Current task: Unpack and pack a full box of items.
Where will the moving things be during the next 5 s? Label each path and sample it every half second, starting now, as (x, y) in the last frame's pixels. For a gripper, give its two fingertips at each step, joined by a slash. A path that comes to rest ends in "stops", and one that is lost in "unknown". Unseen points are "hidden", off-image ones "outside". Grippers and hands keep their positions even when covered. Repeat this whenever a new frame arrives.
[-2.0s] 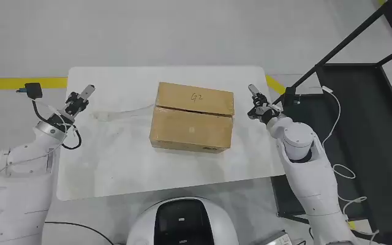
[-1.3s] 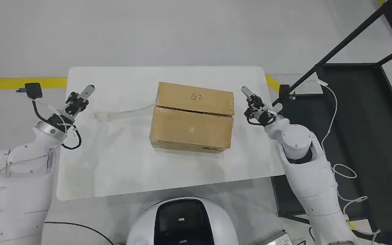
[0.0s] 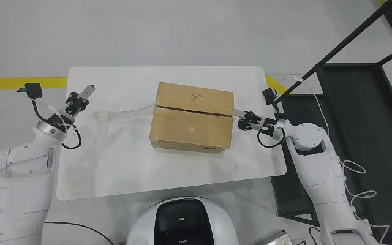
brown cardboard box: (192, 118) (190, 118) (190, 118) (189, 121) (188, 125) stops
robot's left gripper: (84, 94)/(93, 87) (84, 94)/(93, 87) (84, 94)/(93, 87) (84, 94)/(93, 87) (84, 94)/(93, 87) (84, 94)/(93, 87) (84, 94)/(93, 87) (84, 94)/(93, 87) (118, 103)/(132, 107) (137, 110)/(148, 116) (139, 112)/(149, 117)
robot's right gripper: (232, 110)/(238, 121) (224, 115)/(227, 125) (231, 118)/(228, 126) (238, 124)/(226, 129) (219, 168)/(216, 166) (197, 166)/(206, 161) (201, 159)/(213, 155) (211, 159)/(213, 158) (253, 123)/(240, 133) stops

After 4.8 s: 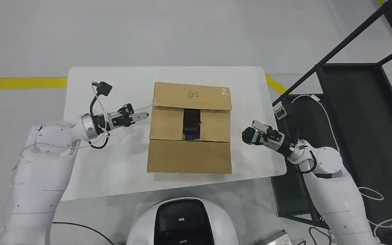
brown cardboard box: (190, 127) (190, 127) (190, 127) (190, 127) (190, 123) (190, 119) (190, 117) (190, 118) (191, 120) stops
robot's left gripper: (137, 110)/(148, 116) (155, 118)/(152, 111) (161, 114)/(162, 100) (166, 87)/(162, 70) (169, 68)/(172, 53) (169, 68)/(172, 53) (167, 63)/(173, 41) (160, 68)/(169, 44) (158, 75)/(170, 52) (158, 79)/(170, 57) (151, 60)/(145, 33)

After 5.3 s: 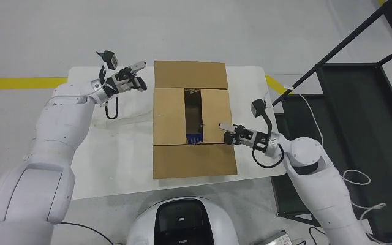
brown cardboard box: (194, 120) (194, 120) (194, 120) (192, 120) (186, 120) (180, 120) (177, 120) (175, 119) (176, 120) (179, 121) (183, 122)
blue WD-40 spray can: (187, 139) (187, 139) (187, 139) (185, 139) (178, 138) hidden hidden hidden (174, 138) (176, 140) (178, 142)
robot's left gripper: (147, 82)/(144, 62) (144, 102)/(138, 88) (144, 103)/(137, 89) (134, 100)/(130, 85) (123, 93)/(116, 78) (117, 91)/(108, 76) (102, 78)/(81, 65) (112, 84)/(87, 67) (125, 94)/(115, 75) (131, 110)/(131, 94) (141, 124)/(144, 111)
robot's right gripper: (221, 123)/(224, 134) (191, 125)/(204, 134) (190, 123)/(202, 134) (170, 126)/(189, 134) (153, 120)/(169, 132) (155, 123)/(173, 135) (131, 110)/(140, 124) (103, 126)/(126, 133) (130, 112)/(145, 123) (180, 110)/(188, 122) (196, 108)/(201, 121)

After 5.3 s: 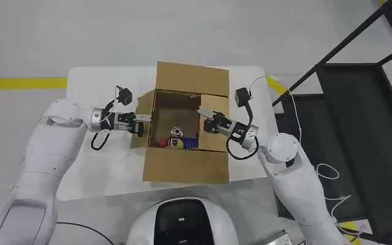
brown cardboard box: (185, 123) (188, 124) (190, 126) (190, 126) (190, 126) (190, 126) (190, 126) (190, 126) (195, 125) (194, 125) (192, 125)
blue WD-40 spray can: (179, 143) (185, 145) (190, 146) stops
robot's left gripper: (148, 130)/(151, 117) (155, 129)/(156, 115) (172, 102)/(175, 86) (184, 100)/(193, 85) (196, 108)/(209, 94) (207, 109)/(224, 100) (225, 101)/(233, 90) (230, 100)/(237, 88) (214, 82)/(212, 66) (181, 82)/(175, 77) (151, 96)/(140, 96)
robot's right gripper: (199, 108)/(204, 121) (213, 107)/(216, 121) (232, 113)/(230, 126) (236, 114)/(233, 127) (231, 122)/(231, 135) (224, 141)/(227, 152) (214, 155)/(219, 165) (227, 142)/(227, 151) (248, 128)/(242, 140) (252, 116)/(252, 132) (235, 108)/(237, 126)

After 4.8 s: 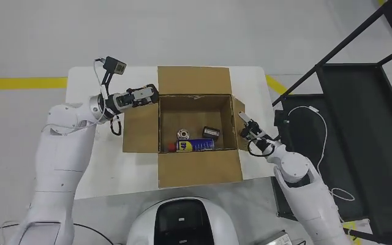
brown cardboard box: (194, 125) (183, 125) (177, 125) stops
dark metal cylinder: (211, 134) (203, 132) (197, 132) stops
blue WD-40 spray can: (190, 146) (183, 145) (177, 145) stops
silver metal flange: (183, 135) (175, 135) (169, 135) stops
robot's left gripper: (161, 92)/(151, 91) (142, 99)/(128, 99) (138, 100)/(122, 99) (126, 108)/(107, 106) (126, 109)/(107, 107) (126, 109)/(107, 107) (126, 109)/(107, 107) (128, 108)/(110, 105) (110, 109)/(89, 104) (109, 110)/(87, 105) (82, 106)/(61, 102)
robot's right gripper: (240, 111)/(243, 129) (227, 105)/(230, 122) (214, 104)/(225, 114) (175, 124)/(204, 117) (173, 124)/(202, 118) (173, 124)/(202, 118) (173, 124)/(202, 118) (171, 132)/(199, 118) (184, 137)/(203, 113) (183, 137)/(203, 113) (191, 139)/(205, 111)

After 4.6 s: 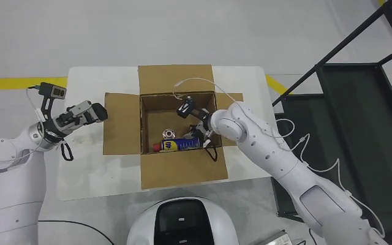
dark metal cylinder: (197, 132) (197, 132) (197, 132) (197, 132) (197, 133) (192, 129) (186, 123) (188, 116) (192, 110) (236, 111) (271, 112)
robot's left gripper: (108, 108)/(87, 104) (82, 106)/(61, 102) stops
robot's right gripper: (184, 139)/(203, 114) (191, 138)/(203, 112) (189, 136)/(196, 119) (190, 137)/(196, 122) (188, 140)/(195, 124) (184, 133)/(188, 125) (175, 127)/(179, 118) (185, 118)/(190, 108) (184, 118)/(189, 107) (230, 106)/(238, 98) (259, 111)/(268, 107)

